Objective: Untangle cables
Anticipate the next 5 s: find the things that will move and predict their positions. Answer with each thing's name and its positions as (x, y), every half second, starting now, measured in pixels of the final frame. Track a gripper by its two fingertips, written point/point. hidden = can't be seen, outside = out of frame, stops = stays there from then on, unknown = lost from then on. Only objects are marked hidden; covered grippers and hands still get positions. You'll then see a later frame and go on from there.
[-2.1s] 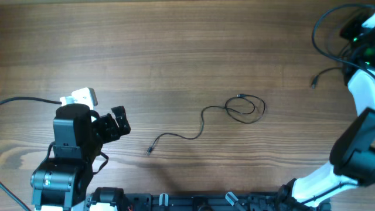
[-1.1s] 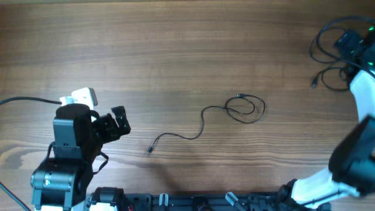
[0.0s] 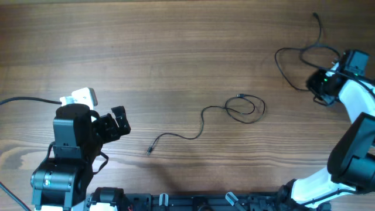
thin black cable: (218, 117) (218, 117) (218, 117) (218, 117) (218, 117) (218, 117) (218, 117) (217, 117) (215, 117) (212, 114) (213, 110)
thick black cable: (305, 62) hidden hidden hidden hidden (338, 56) stops
robot's right gripper: (305, 81)/(310, 86) (272, 71)/(287, 70) (298, 46)/(298, 46) (340, 26)/(342, 27) (343, 21)/(373, 36) (252, 68)/(275, 82) (240, 91)/(260, 110) (230, 94)/(251, 110) (236, 108)/(244, 114) (226, 88)/(226, 88) (217, 90)/(240, 88)

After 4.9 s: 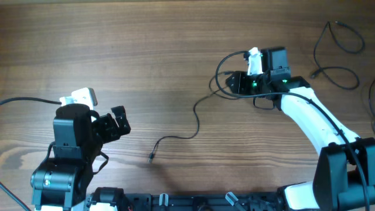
thin black cable: (214, 109) (209, 111) (209, 107) (213, 91) (270, 42) (258, 57) (247, 69) (252, 60) (268, 46) (275, 43) (278, 41)
robot's right gripper: (225, 83)/(238, 84) (205, 92)/(228, 80) (212, 97)/(215, 94) (226, 40)/(226, 40) outside (247, 47)/(255, 41) (213, 74)/(235, 65) (202, 106)/(215, 102) (242, 58)/(242, 58) (264, 31)/(264, 31) (248, 41)/(274, 37)

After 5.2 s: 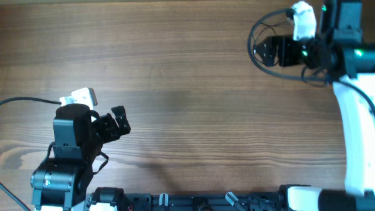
robot's right gripper: (258, 51)/(288, 48) (270, 90)/(303, 90) (279, 109)/(315, 110) (276, 103)/(311, 100) (273, 103)/(308, 97) (267, 111)/(300, 103) (260, 112)/(291, 102) (257, 113)/(287, 102) stops

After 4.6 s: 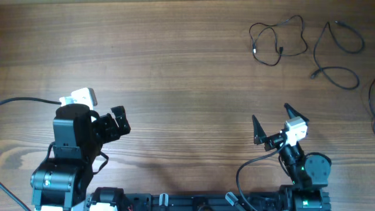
robot's left gripper: (89, 119)/(122, 109) (89, 119)/(122, 109) (89, 119)/(122, 109) (89, 119)/(122, 109) (89, 119)/(122, 109) (89, 119)/(122, 109) (68, 142)/(104, 136) (69, 170)/(105, 164) (73, 158)/(108, 153) (94, 114)/(121, 108) (108, 112)/(137, 113)

